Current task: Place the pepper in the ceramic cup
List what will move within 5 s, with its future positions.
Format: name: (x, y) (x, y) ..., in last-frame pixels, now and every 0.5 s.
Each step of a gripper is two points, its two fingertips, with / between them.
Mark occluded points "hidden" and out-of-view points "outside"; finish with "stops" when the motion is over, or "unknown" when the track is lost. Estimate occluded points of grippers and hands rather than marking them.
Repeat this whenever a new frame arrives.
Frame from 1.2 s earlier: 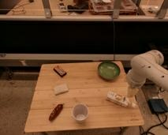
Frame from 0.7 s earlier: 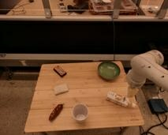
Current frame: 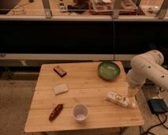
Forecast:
robot's right gripper: (129, 96)/(125, 81) (129, 96)/(125, 81) (129, 96)/(125, 80) (110, 98)/(103, 83) (84, 105)/(75, 90) (69, 105)/(60, 90) (65, 108)/(55, 94) (66, 108)/(56, 96) (63, 108)/(52, 97) (65, 107)/(54, 97) (64, 109)/(53, 100)

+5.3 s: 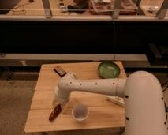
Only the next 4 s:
dark red pepper: (56, 112) (55, 111) (64, 102) (78, 101) (82, 105) (84, 108) (82, 109) (81, 109) (81, 110)
robot's right gripper: (62, 111)/(53, 104) (58, 107)/(56, 106) (65, 96)/(64, 96) (81, 96)/(80, 95) (88, 100)/(87, 99) (87, 102)/(86, 101) (87, 105)/(81, 100) (91, 108)/(77, 94) (92, 108)/(76, 94)

